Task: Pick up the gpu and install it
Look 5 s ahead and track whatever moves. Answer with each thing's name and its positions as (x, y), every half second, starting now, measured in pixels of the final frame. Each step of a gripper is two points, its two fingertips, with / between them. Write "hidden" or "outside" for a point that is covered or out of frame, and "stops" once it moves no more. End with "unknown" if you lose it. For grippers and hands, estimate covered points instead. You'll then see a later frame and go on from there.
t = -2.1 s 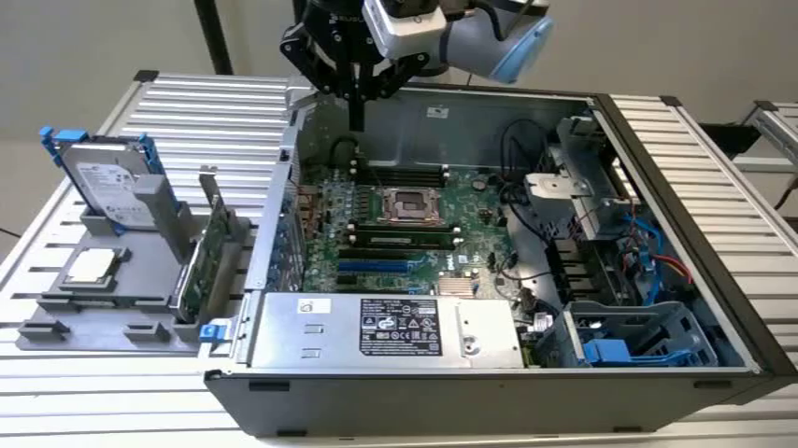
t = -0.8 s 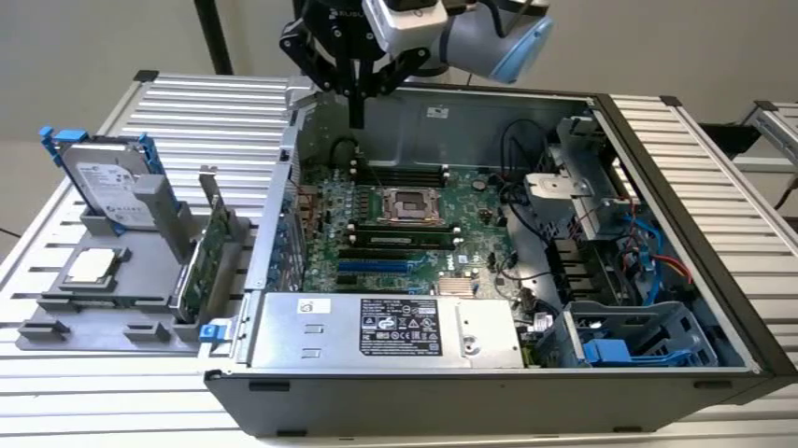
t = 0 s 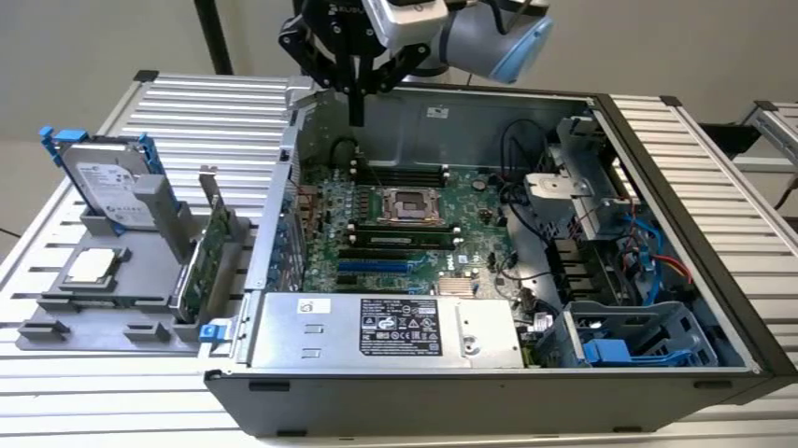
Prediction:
gripper: (359, 123)/(359, 123) (353, 122)/(353, 122) (347, 122)/(347, 122) (341, 122)/(341, 122) (335, 122)/(335, 122) (329, 122)/(329, 122) (324, 122)/(324, 122) (318, 121)/(318, 121) (311, 121)/(311, 121) (305, 121)/(305, 121) (299, 121)/(299, 121)

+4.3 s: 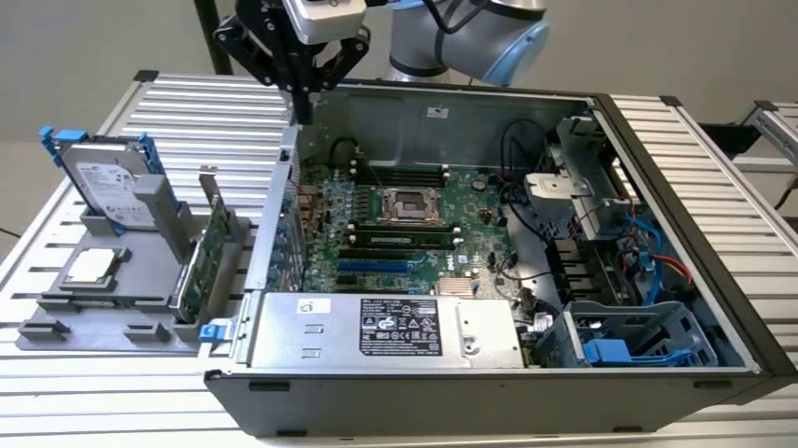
gripper: (308, 121)/(308, 121) (301, 121)/(301, 121) (295, 121)/(295, 121) (288, 121)/(288, 121) (281, 120)/(281, 120) (274, 120)/(274, 120) (267, 120)/(267, 120) (261, 120)/(261, 120) (254, 120)/(254, 120) (246, 120)/(246, 120) (239, 120)/(239, 120)

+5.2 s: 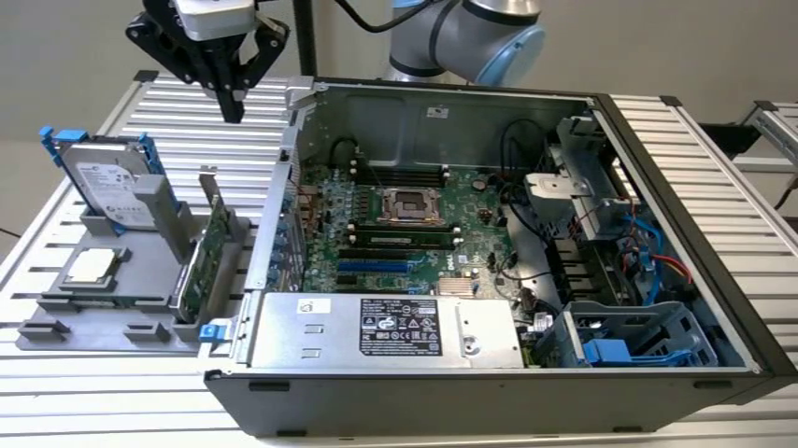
gripper: (236, 119)/(236, 119) (228, 119)/(228, 119) (222, 119)/(222, 119) (216, 119)/(216, 119) (210, 120)/(210, 120) (204, 120)/(204, 120) (198, 120)/(198, 120) (192, 120)/(192, 120) (186, 120)/(186, 120) (179, 120)/(179, 120) (172, 120)/(172, 120)

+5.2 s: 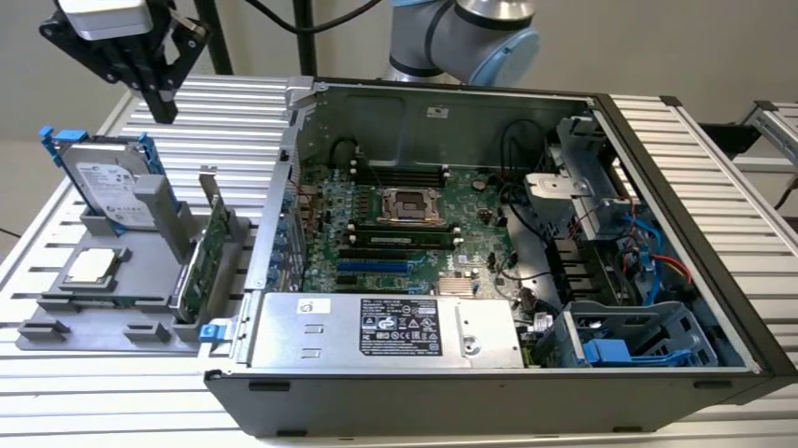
gripper: (170, 120)/(170, 120) (164, 120)/(164, 120) (161, 120)/(161, 120) (160, 120)/(160, 120) (160, 120)/(160, 120) (159, 122)/(159, 122) (158, 124)/(158, 124) (157, 126)/(157, 126) stops

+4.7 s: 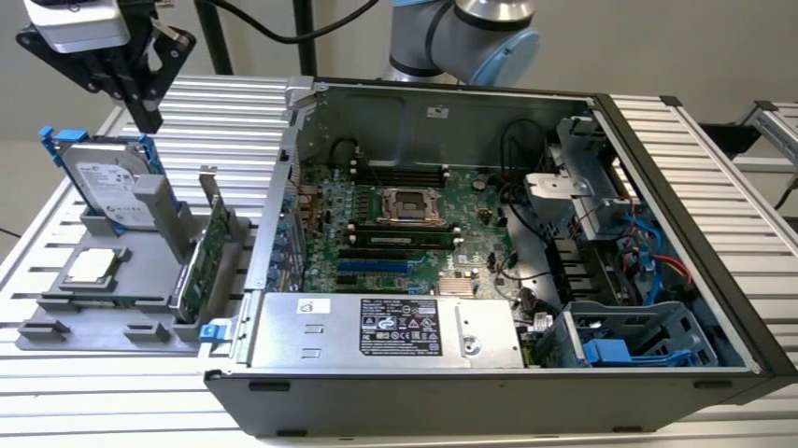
gripper: (155, 130)/(155, 130) (154, 131)/(154, 131) (153, 134)/(153, 134) (152, 136)/(152, 136) (151, 139)/(151, 139) (151, 141)/(151, 141) (151, 144)/(151, 144) (150, 146)/(150, 146) (148, 149)/(148, 149) stops

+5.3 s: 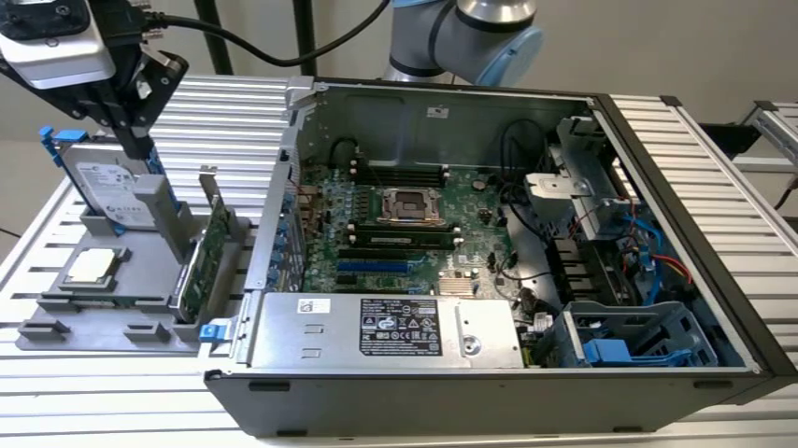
gripper: (145, 155)/(145, 155) (144, 157)/(144, 157) (145, 160)/(145, 160) (148, 162)/(148, 162) (149, 164)/(149, 164) (149, 168)/(149, 168) (148, 170)/(148, 170) (148, 171)/(148, 171) (148, 171)/(148, 171) (148, 171)/(148, 171) (193, 163)/(89, 157)

